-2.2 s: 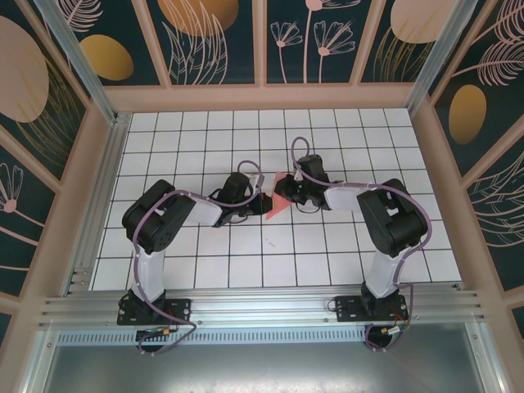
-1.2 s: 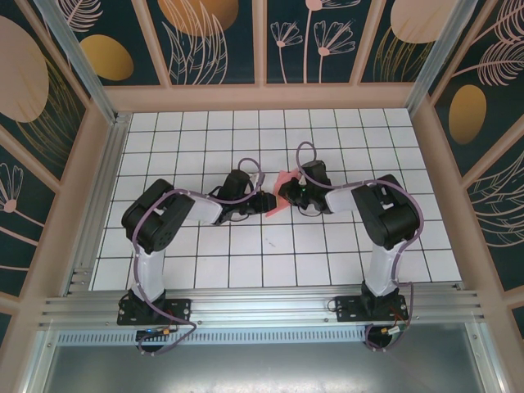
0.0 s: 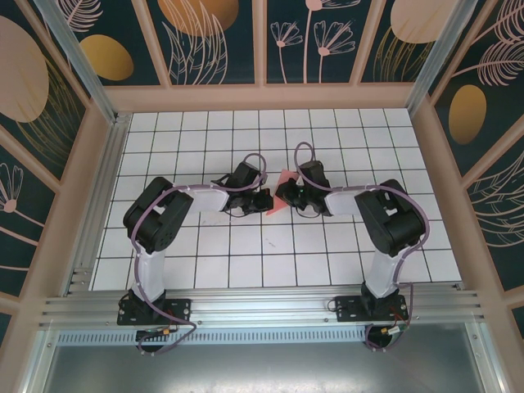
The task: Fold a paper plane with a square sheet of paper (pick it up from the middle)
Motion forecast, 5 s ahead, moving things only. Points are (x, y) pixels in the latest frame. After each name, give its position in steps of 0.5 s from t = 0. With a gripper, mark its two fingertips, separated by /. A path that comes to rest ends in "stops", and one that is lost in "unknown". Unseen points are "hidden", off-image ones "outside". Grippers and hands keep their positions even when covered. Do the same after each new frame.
robot's right gripper: (277, 193)/(278, 194) (276, 195)/(278, 196) (277, 196)/(278, 196) (279, 193)/(280, 194) (274, 196)/(274, 196) (282, 189)/(283, 190) (308, 168)/(308, 168) (276, 192)/(277, 192) (289, 188)/(289, 189) (314, 167)/(315, 169) (283, 190)/(285, 191)

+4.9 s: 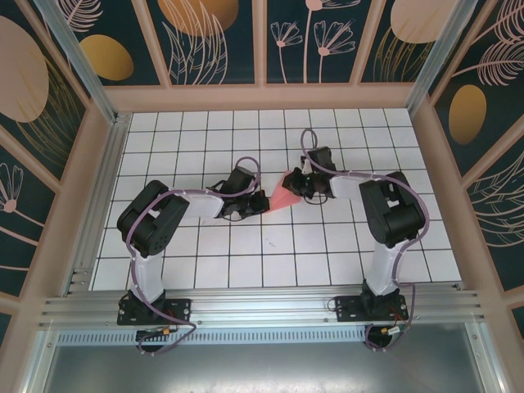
pink folded paper: (288, 188) (282, 190) (282, 190) (284, 188) (284, 188) (288, 193) (289, 192) (288, 189) (274, 205) (271, 209) (271, 209)
robot's left gripper: (267, 208)/(268, 208) (266, 211)/(266, 211) (260, 219)/(260, 219) (255, 203)/(260, 202) (254, 193)/(263, 191) (235, 196)/(250, 189) (206, 197)/(228, 185) (174, 187)/(194, 170) (153, 188)/(172, 168) (156, 188)/(176, 169) (168, 199)/(187, 182)
robot's right gripper: (283, 185)/(285, 186) (281, 188)/(283, 189) (281, 187)/(283, 188) (287, 170)/(294, 175) (287, 181)/(293, 186) (287, 182)/(287, 183) (313, 178)/(314, 178) (301, 186)/(302, 185) (271, 205)/(276, 201) (235, 198)/(247, 194) (281, 192)/(293, 191)

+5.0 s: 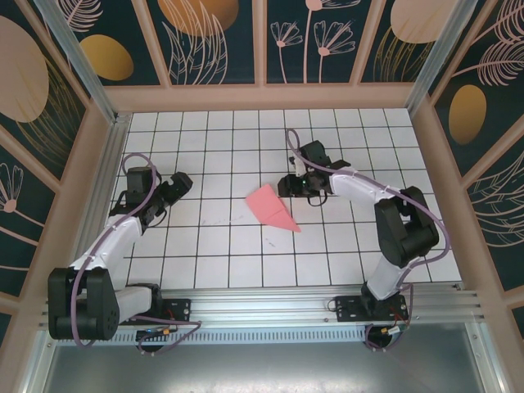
pink folded paper: (271, 209) (267, 199) (263, 189) (255, 179) (250, 179) (246, 191) (244, 206) stops
robot's left gripper: (168, 199)/(187, 182) (172, 199)/(190, 182) (198, 211)/(214, 197) (230, 203)/(238, 194) (238, 190)/(240, 186) (238, 189)/(238, 188) (234, 209)/(234, 209) (232, 216)/(232, 215) (233, 212)/(233, 212) (234, 213)/(237, 211) (232, 212)/(232, 212)
robot's right gripper: (281, 192)/(293, 192) (272, 197)/(277, 196) (273, 184)/(274, 184) (265, 167)/(266, 168) (260, 168)/(260, 168) (260, 171)/(262, 177) (266, 195)/(272, 197) (253, 213)/(255, 214) (252, 216)/(253, 217) stops

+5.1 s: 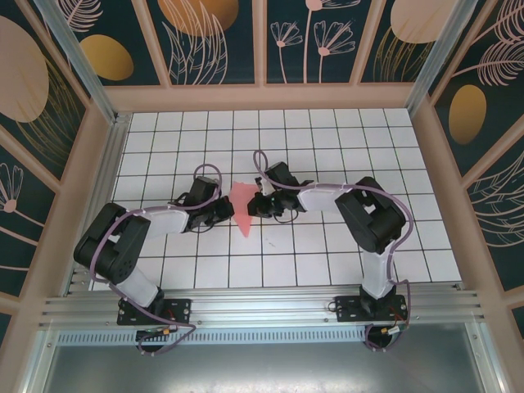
robot's left gripper: (232, 211)/(232, 211) (232, 209)/(233, 209) (235, 212)/(242, 208) (240, 206)/(244, 204) (238, 209)/(238, 209) (238, 206)/(241, 205) (244, 203)/(246, 202) (243, 207)/(249, 202) (241, 220)/(244, 217) (241, 226)/(244, 225) (240, 227)/(241, 227)

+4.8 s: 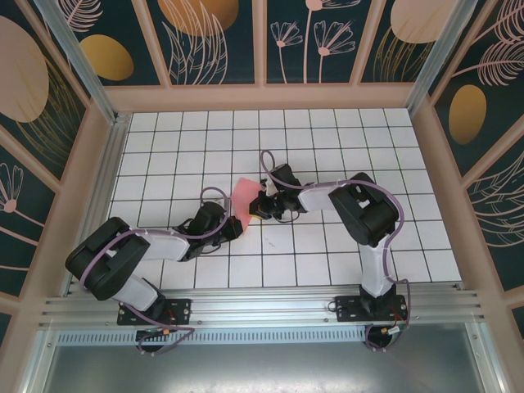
robot's left gripper: (241, 226)/(241, 226) (239, 225)/(239, 225) (239, 224)/(239, 224) (237, 223)/(242, 222) (234, 204)/(241, 201) (234, 201)/(240, 198) (240, 199)/(240, 199) (240, 200)/(240, 200) (248, 200)/(248, 200) (240, 202)/(240, 202) (238, 201)/(238, 201)
robot's right gripper: (249, 214)/(250, 214) (251, 207)/(253, 208) (246, 210)/(248, 211) (250, 206)/(251, 206) (250, 206)/(251, 206) (250, 206)/(251, 206) (250, 206)/(251, 207) (259, 203)/(259, 203) (259, 203)/(259, 203) (258, 203)/(259, 203) (254, 206)/(254, 206)

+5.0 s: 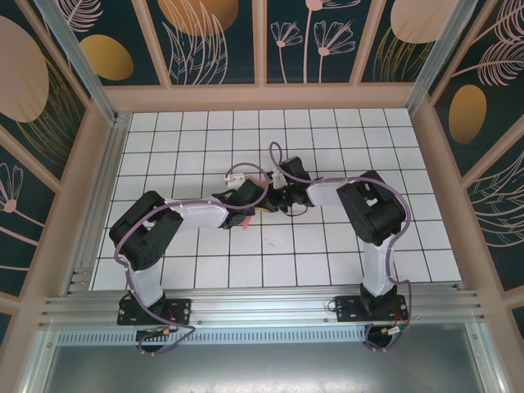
robot's left gripper: (238, 201)/(238, 201) (238, 201)/(240, 201) (248, 198)/(251, 198) (247, 199)/(248, 199) (246, 200)/(250, 198) (246, 204)/(251, 200) (244, 200)/(249, 196) (234, 213)/(241, 208) (240, 214)/(242, 212) stops
robot's right gripper: (254, 206)/(254, 206) (254, 207)/(255, 207) (254, 207)/(255, 207) (254, 207)/(255, 207) (255, 206)/(255, 206) (255, 206)/(255, 206) (254, 206)/(255, 206) (254, 205)/(255, 206) (254, 205)/(255, 206) (254, 204)/(255, 205) (255, 193)/(255, 193)

